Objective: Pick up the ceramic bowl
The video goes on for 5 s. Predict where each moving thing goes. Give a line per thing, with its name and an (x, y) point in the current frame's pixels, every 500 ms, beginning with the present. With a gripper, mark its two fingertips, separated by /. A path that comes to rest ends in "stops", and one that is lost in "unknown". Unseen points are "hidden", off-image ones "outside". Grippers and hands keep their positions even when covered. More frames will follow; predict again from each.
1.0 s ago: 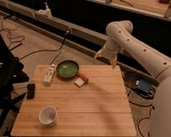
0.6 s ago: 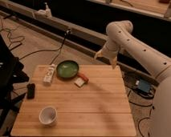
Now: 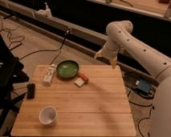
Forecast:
robot's right gripper: (98, 60)/(115, 69) (98, 61)/(115, 69) (98, 61)/(115, 69) (92, 59)/(107, 69) (81, 58)/(96, 68) (78, 58)/(93, 68) (79, 56)/(94, 64) (74, 57)/(88, 65) (70, 61)/(83, 68) (72, 61)/(85, 68) (75, 63)/(87, 71)

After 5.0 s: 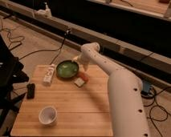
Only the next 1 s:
robot's right gripper: (75, 63)/(87, 71) (75, 68)/(82, 73) (79, 71)/(80, 71)

